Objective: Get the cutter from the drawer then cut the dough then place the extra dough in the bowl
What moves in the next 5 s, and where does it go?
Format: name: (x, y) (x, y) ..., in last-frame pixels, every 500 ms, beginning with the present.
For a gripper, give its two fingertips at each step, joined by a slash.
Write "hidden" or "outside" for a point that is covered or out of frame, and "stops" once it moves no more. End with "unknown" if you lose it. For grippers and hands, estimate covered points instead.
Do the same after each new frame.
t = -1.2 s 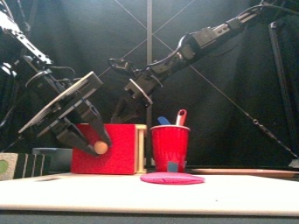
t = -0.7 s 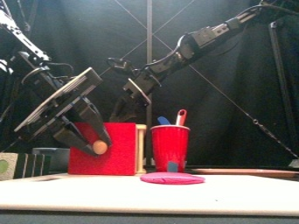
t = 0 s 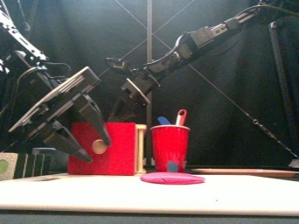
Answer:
round metal cutter with handle: hidden hidden hidden hidden hidden hidden hidden hidden (102, 125) (111, 106) (167, 111)
left gripper: (110, 146)/(92, 161) (95, 132)/(78, 150) (88, 92)/(79, 108) (80, 52)/(79, 66) (71, 36)/(74, 49) (66, 35)/(71, 48) (65, 38)/(70, 51) (65, 42)/(70, 55) (63, 39)/(69, 51) (61, 37)/(68, 50) (64, 42)/(69, 55)
right gripper: (107, 123)/(110, 125) (107, 123)/(110, 125) (105, 115)/(108, 117) (103, 107)/(107, 109) (106, 108)/(112, 112) (106, 122)/(116, 126) (105, 133)/(114, 136) (105, 139)/(110, 141) (103, 123)/(107, 124) (110, 94)/(113, 95) (163, 98)/(168, 100)

